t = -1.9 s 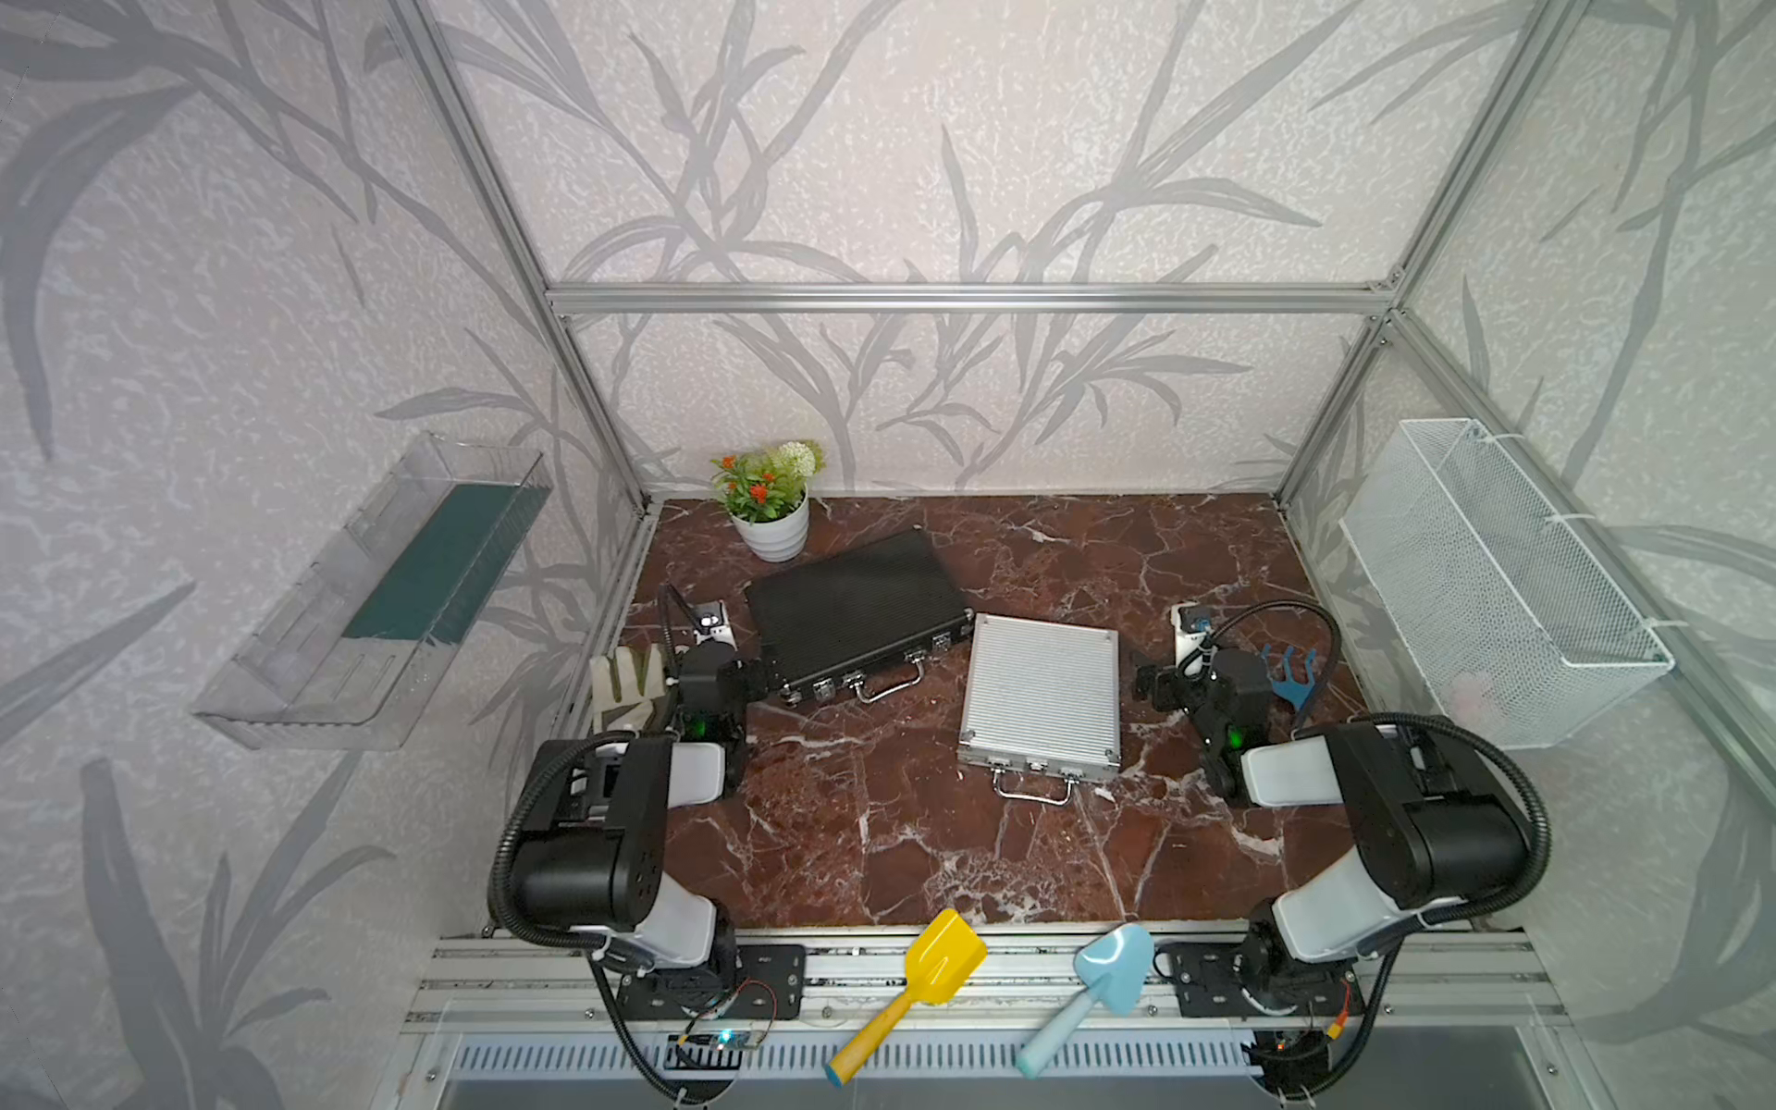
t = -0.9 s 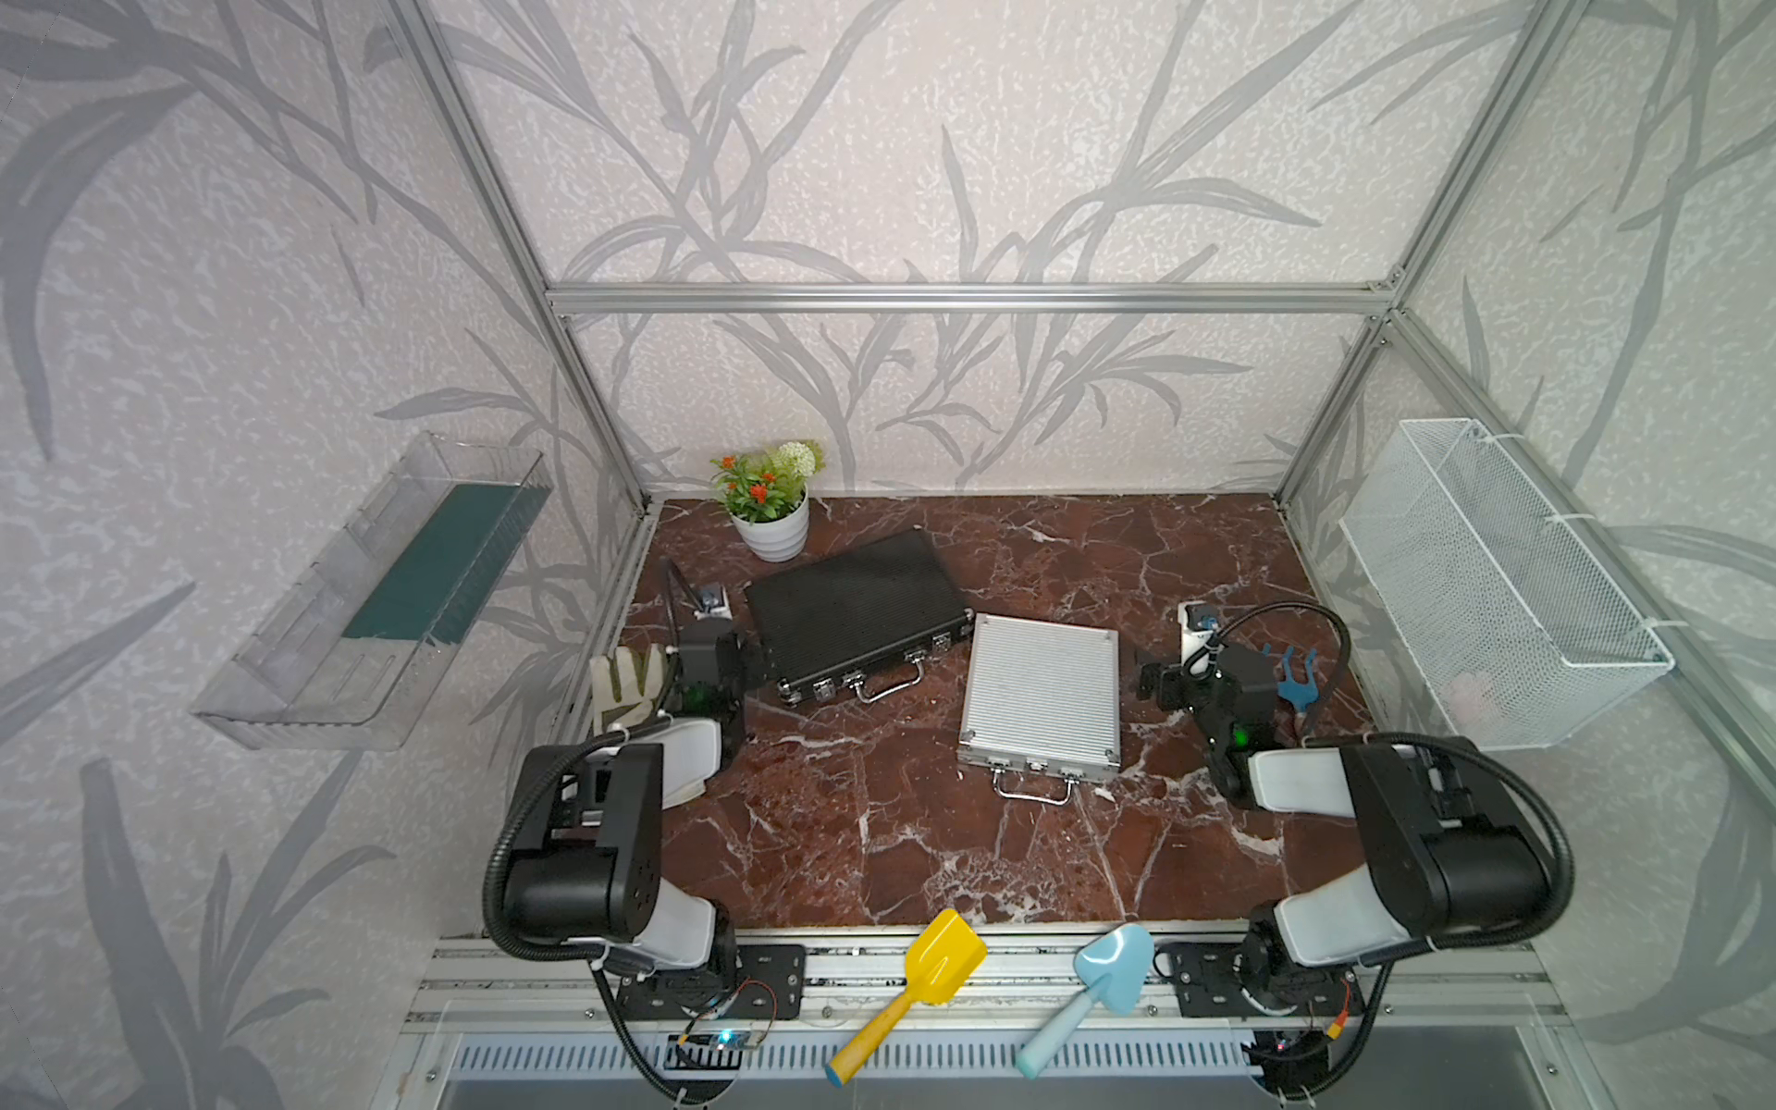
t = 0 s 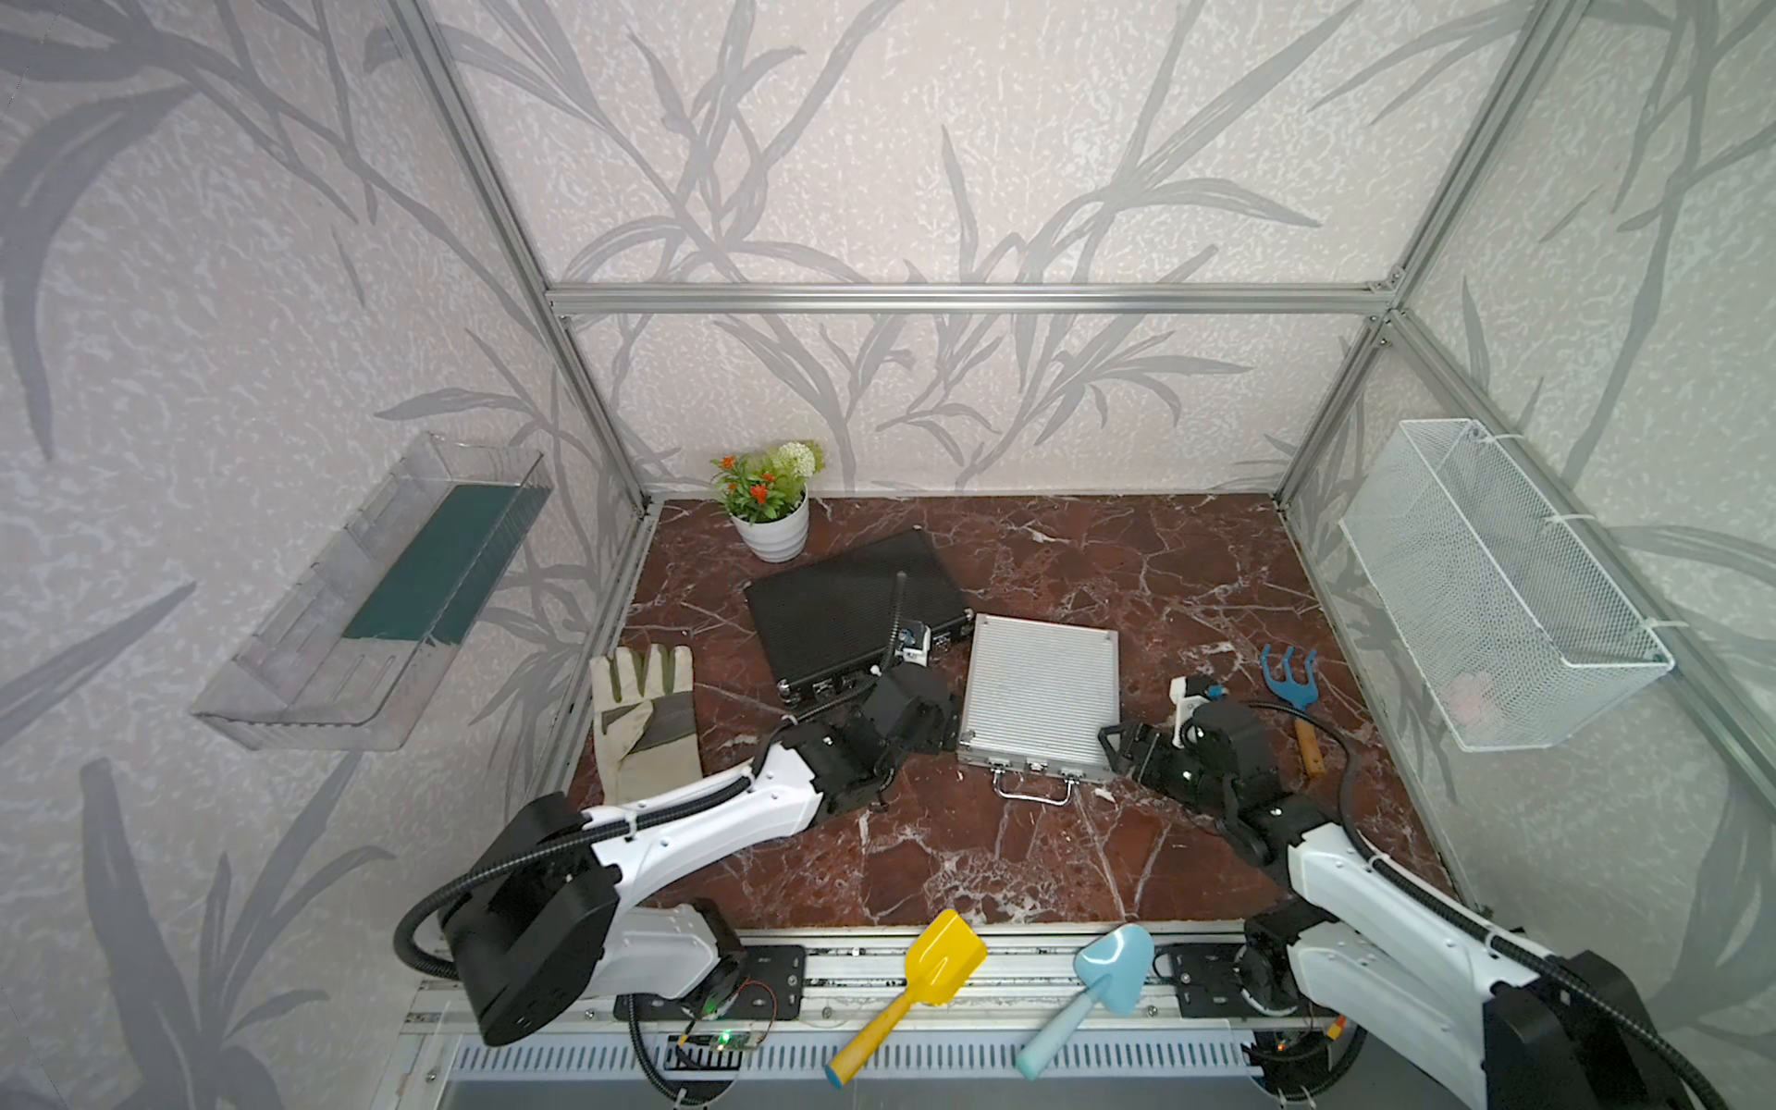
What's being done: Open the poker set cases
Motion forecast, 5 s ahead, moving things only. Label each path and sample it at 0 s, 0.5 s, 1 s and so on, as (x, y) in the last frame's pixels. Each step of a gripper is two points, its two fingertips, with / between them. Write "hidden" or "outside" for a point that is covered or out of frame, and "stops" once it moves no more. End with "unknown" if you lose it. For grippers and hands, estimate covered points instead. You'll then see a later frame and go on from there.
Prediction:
silver poker case: (1041, 702) (1045, 684) (1062, 654) (1068, 649) (1068, 649) (1066, 649) (1066, 652) (1072, 646) stops
left gripper: (960, 721)/(957, 738) (990, 725)/(987, 742) (1018, 707)/(1015, 721) (1040, 712)/(1038, 726) (1053, 713)/(1048, 727) (1055, 713)/(1049, 727) (1052, 713)/(1046, 727) (1044, 675)/(1039, 692) (1048, 679)/(1043, 696) stops
right gripper: (1099, 733)/(1107, 752) (1093, 719)/(1101, 736) (1113, 690)/(1119, 707) (1114, 721)/(1119, 736) (1084, 725)/(1092, 739) (1071, 719)/(1079, 733) (1068, 721)/(1077, 735) (1086, 693)/(1094, 710) stops

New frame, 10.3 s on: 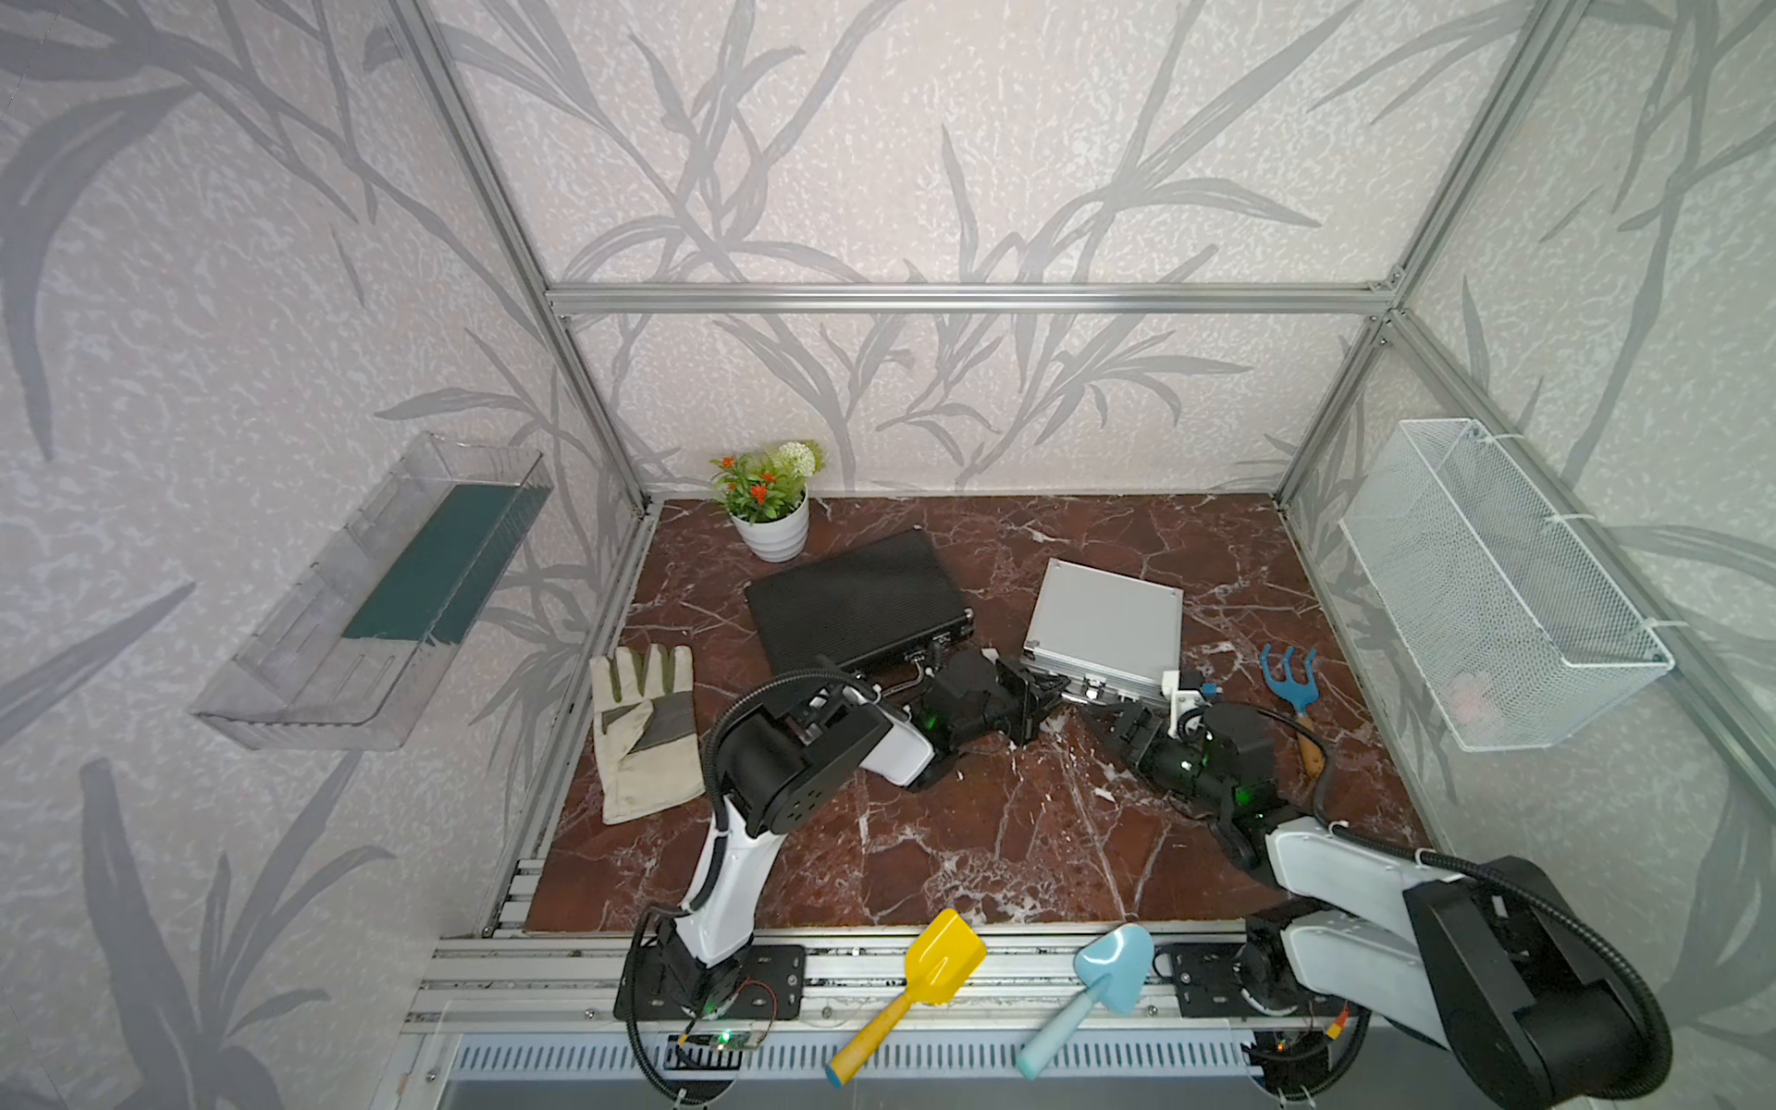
right gripper: (1079, 708)/(1091, 724) (1078, 694)/(1089, 713) (1077, 680)/(1088, 702) (1079, 668)/(1090, 693) (1091, 653)/(1102, 682) (1098, 643)/(1109, 678) (1103, 648)/(1114, 684) (1107, 678)/(1118, 708) (1121, 699)/(1130, 721) (1135, 714)/(1143, 730) (1134, 716)/(1143, 733)

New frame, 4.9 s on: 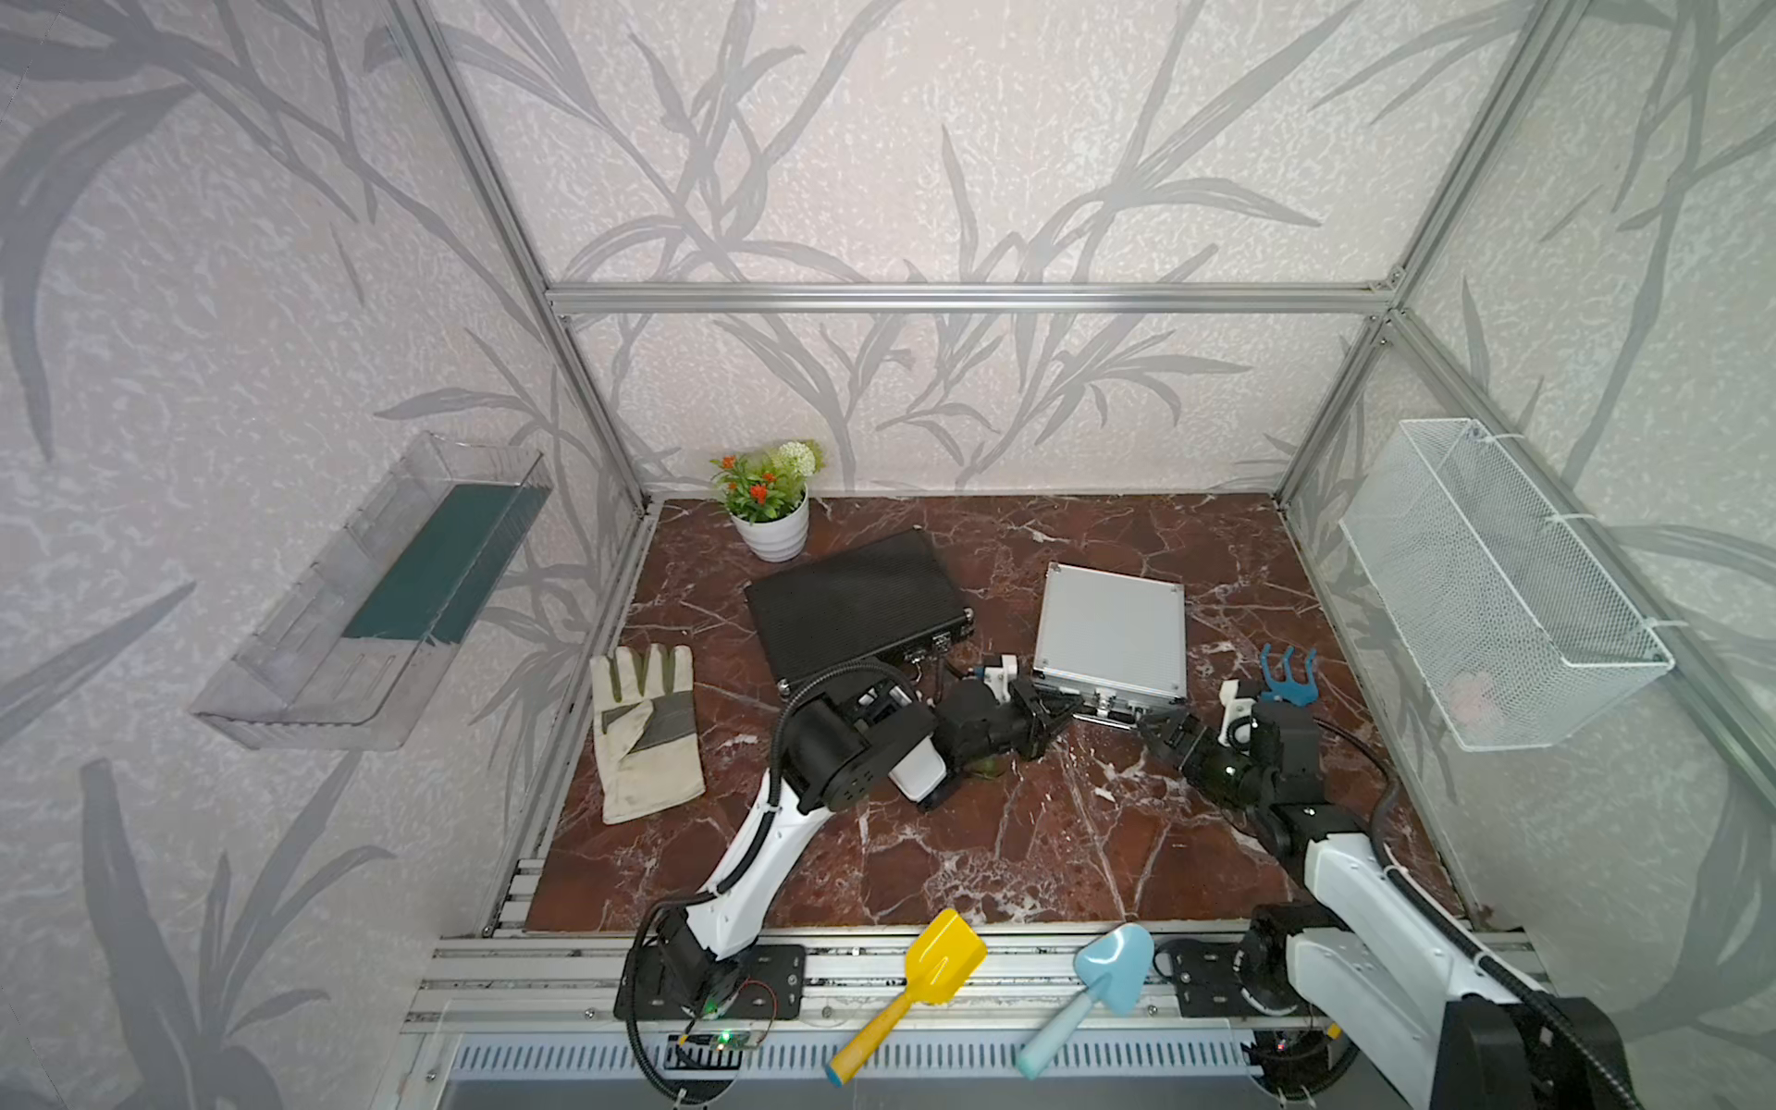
left gripper: (1082, 694)/(1074, 710) (1081, 693)/(1071, 714) (1066, 702)/(1056, 728) (1063, 700)/(1048, 719) (1052, 688)/(1041, 708) (1049, 685)/(1038, 705) (1049, 685)/(1038, 705) (1073, 673)/(1060, 692) (1079, 668)/(1068, 686) (1063, 667)/(1055, 683) (1049, 660)/(1043, 674)
right gripper: (1135, 716)/(1143, 733) (1130, 716)/(1141, 733) (1128, 713)/(1138, 729) (1106, 700)/(1114, 717) (1085, 705)/(1093, 721) (1074, 698)/(1083, 714) (1068, 698)/(1078, 715) (1085, 696)/(1094, 713) (1112, 687)/(1120, 705) (1137, 689)/(1144, 707) (1163, 699)/(1168, 716)

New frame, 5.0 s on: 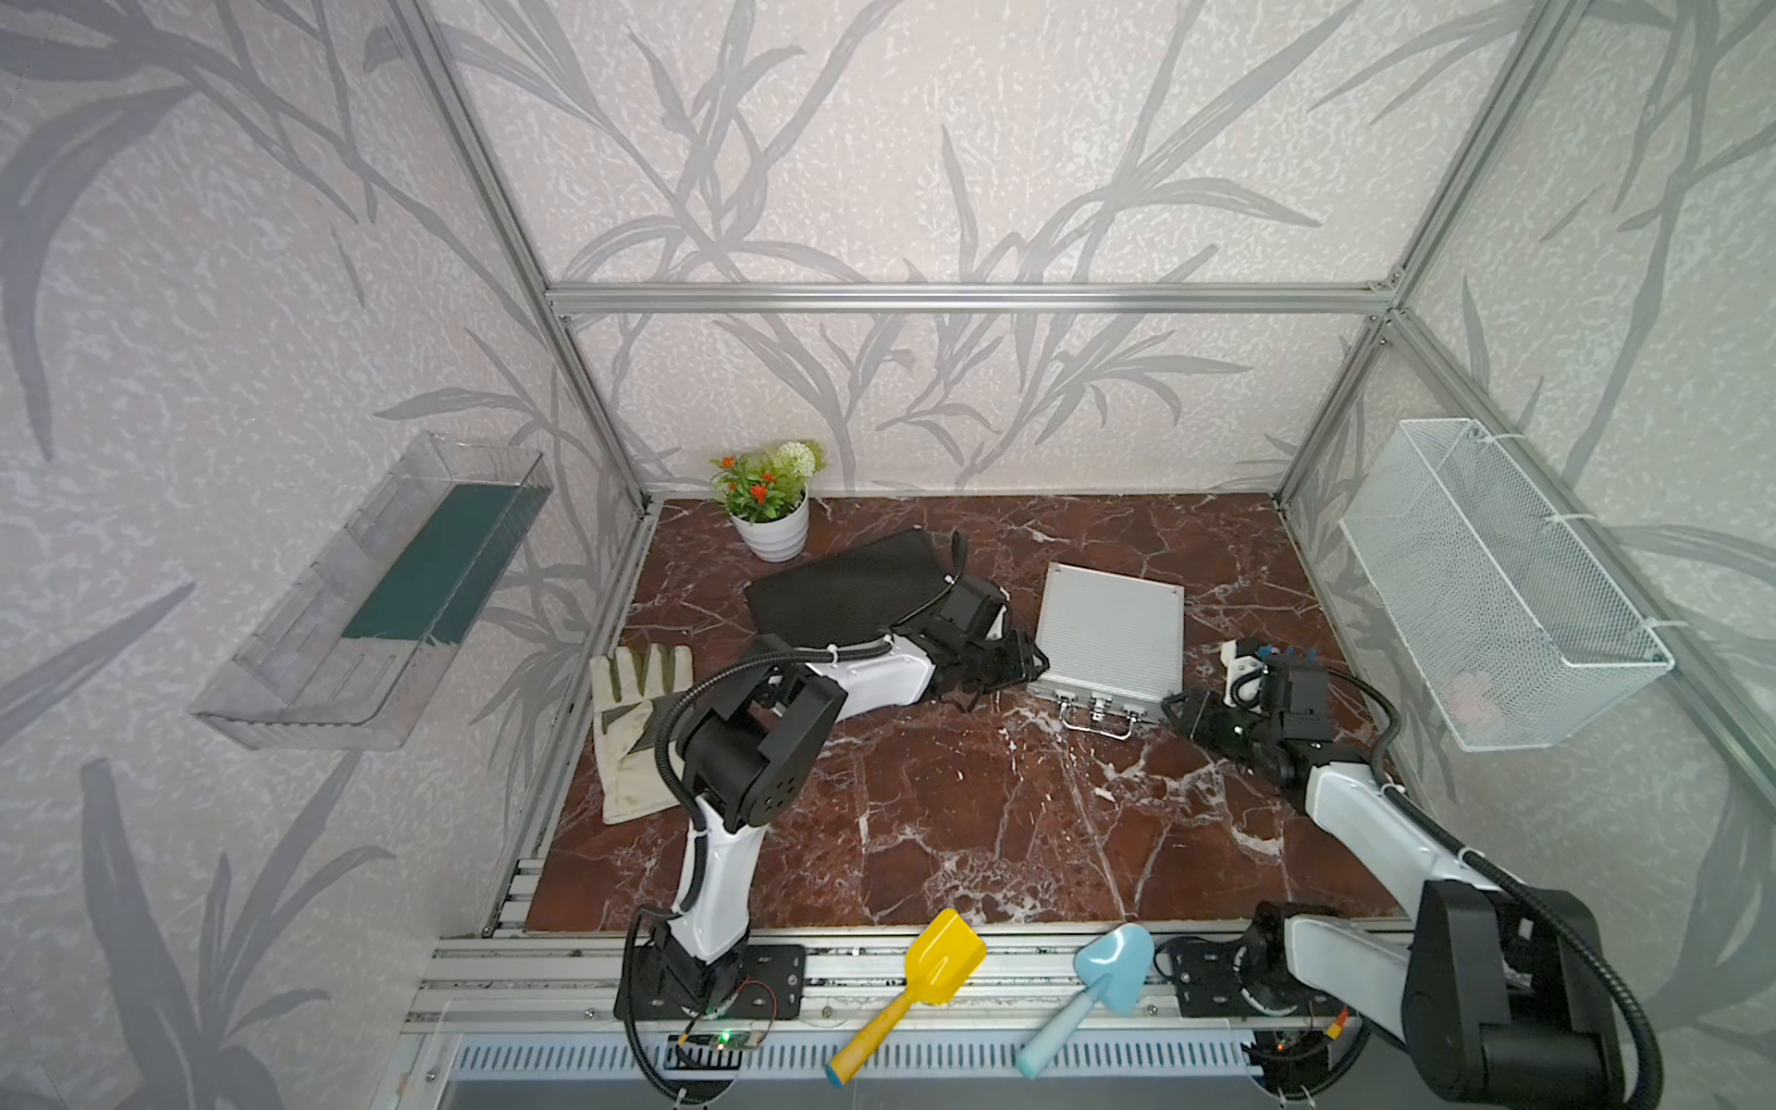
left gripper: (1049, 660)/(1043, 674) (1052, 658)/(1046, 672) (1049, 652)/(1043, 666) (1071, 660)/(1063, 674) (1077, 649)/(1068, 666) (1074, 660)/(1066, 674) (1069, 666)/(1060, 680) (1067, 660)/(1058, 673) (1072, 623)/(1063, 637) (1079, 579)/(1071, 593) (1087, 529)/(1078, 544)
right gripper: (1163, 699)/(1168, 716) (1160, 688)/(1165, 705) (1165, 683)/(1174, 699) (1160, 672)/(1171, 691) (1185, 677)/(1193, 694) (1175, 677)/(1184, 694) (1175, 678)/(1183, 695) (1180, 673)/(1189, 690) (1196, 639)/(1204, 655) (1208, 604)/(1218, 621) (1218, 567)/(1229, 585)

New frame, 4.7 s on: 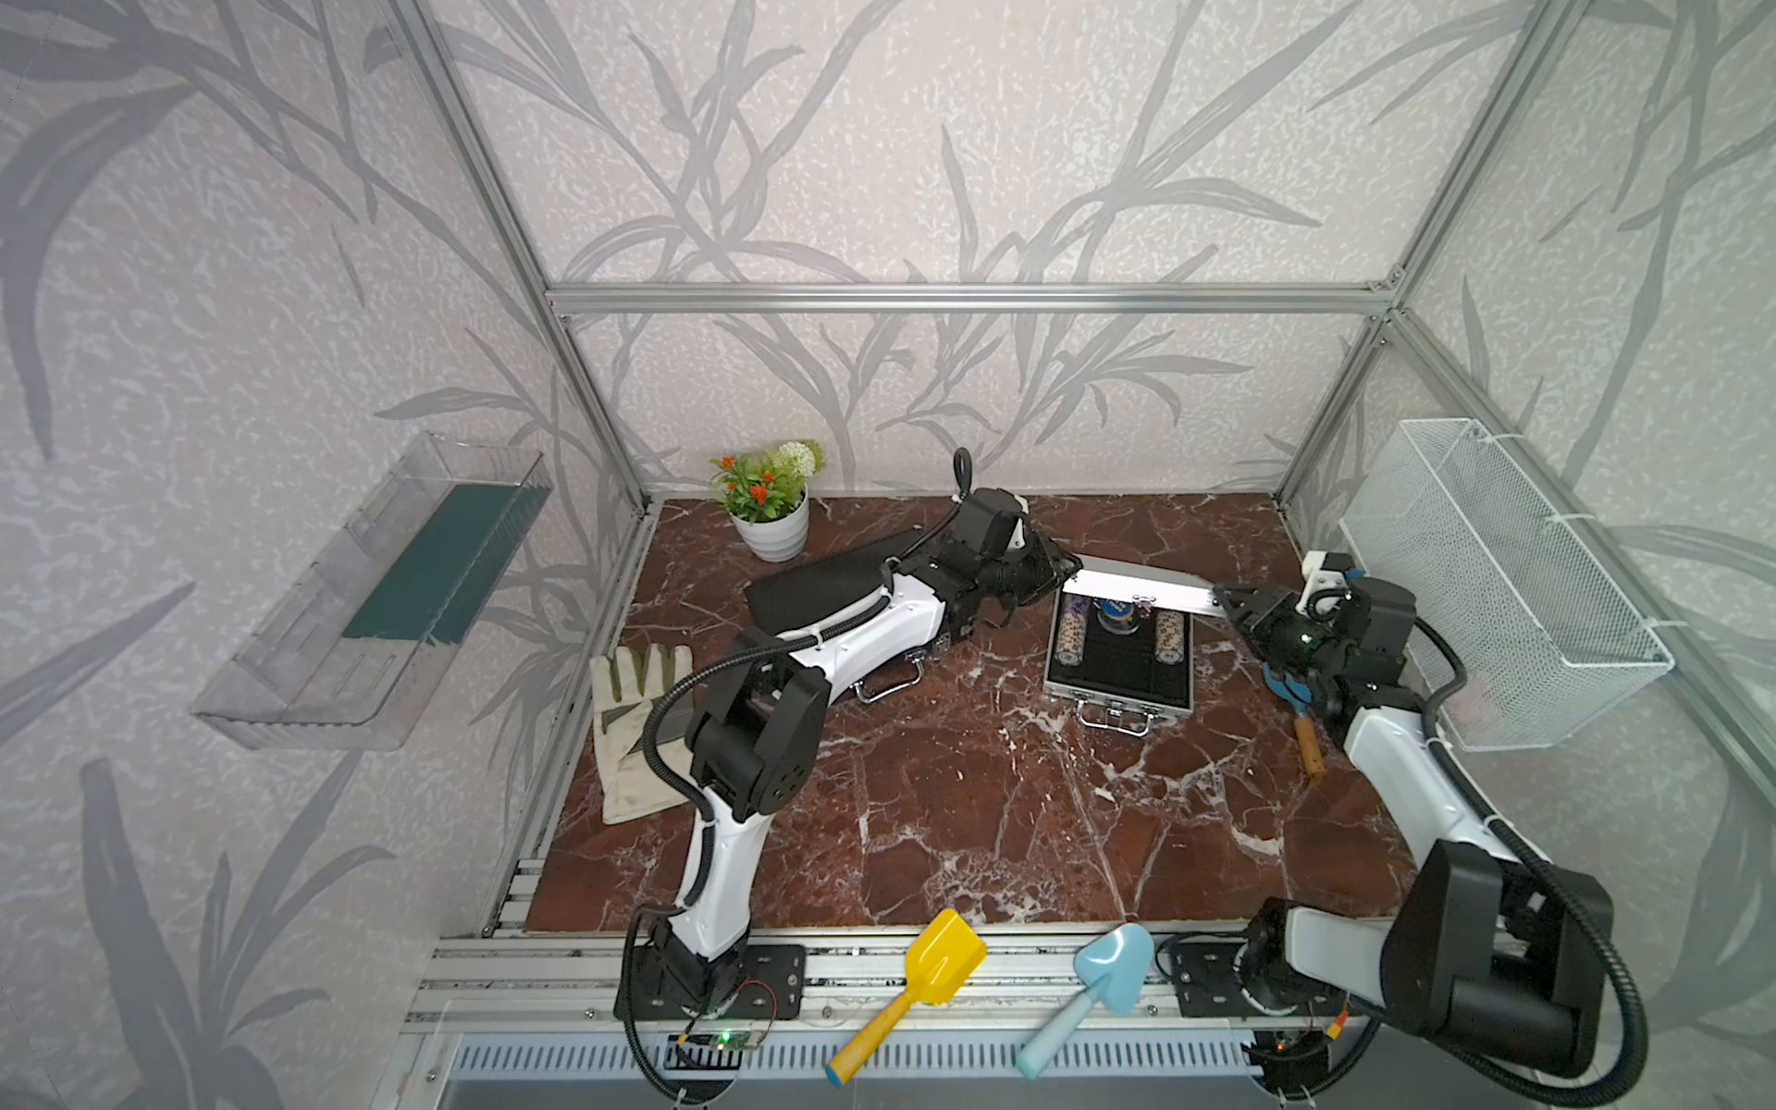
silver poker case: (1127, 635) (1131, 616) (1131, 595) (1129, 579) (1129, 571) stops
left gripper: (1082, 561)/(1074, 574) (1091, 508)/(1081, 524) (1101, 466)/(1088, 488) (1104, 439)/(1092, 465) (1096, 429)/(1087, 460) (1093, 443)/(1082, 473) (1101, 461)/(1090, 489) (1117, 469)/(1105, 496) (1101, 416)/(1085, 449) (1100, 429)/(1083, 461) (1099, 440)/(1082, 473)
right gripper: (1213, 591)/(1224, 608) (1221, 552)/(1233, 571) (1228, 521)/(1239, 544) (1233, 494)/(1243, 520) (1233, 470)/(1242, 498) (1223, 476)/(1232, 505) (1215, 471)/(1227, 501) (1209, 466)/(1220, 497) (1202, 458)/(1214, 490) (1192, 473)/(1207, 498) (1170, 504)/(1187, 524)

